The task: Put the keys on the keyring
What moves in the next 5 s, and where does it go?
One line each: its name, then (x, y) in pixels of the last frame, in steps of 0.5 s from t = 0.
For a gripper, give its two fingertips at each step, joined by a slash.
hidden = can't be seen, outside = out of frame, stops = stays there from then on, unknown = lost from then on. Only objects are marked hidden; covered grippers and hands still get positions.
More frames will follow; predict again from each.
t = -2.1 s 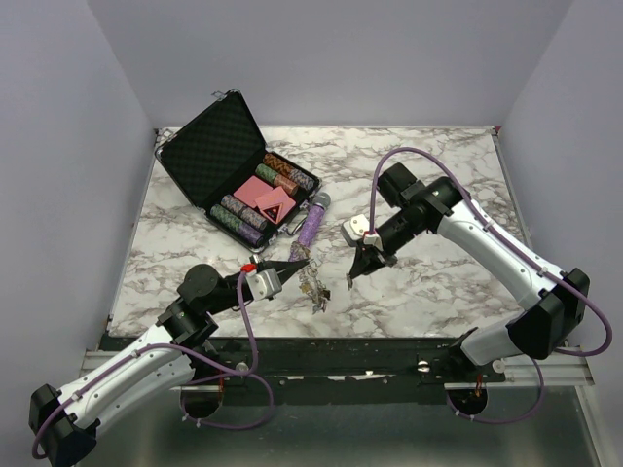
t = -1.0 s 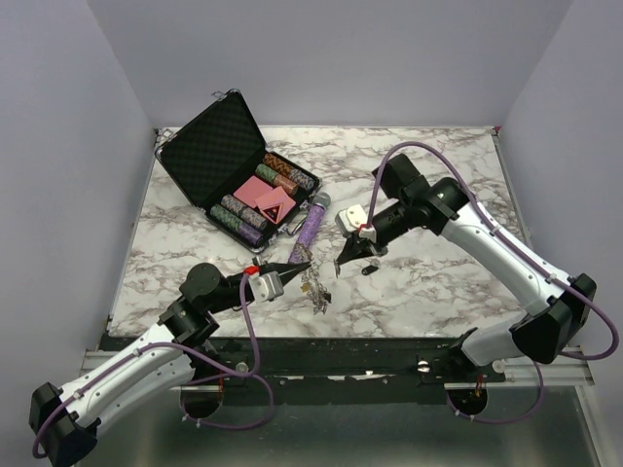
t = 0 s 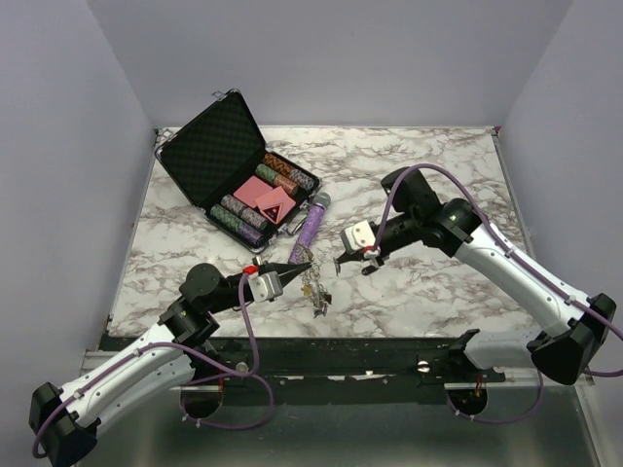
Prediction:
key with black tag: (337, 267) (336, 267) (336, 267) (336, 266) (336, 266) (330, 267) (325, 266) (322, 267) stops
robot's right gripper: (337, 261)/(337, 261) (336, 260)/(336, 260) (336, 260)/(336, 260) (336, 260)/(336, 260) (336, 261)/(336, 261) (334, 260)/(334, 260) (326, 260)/(326, 260) (323, 262)/(323, 262) stops

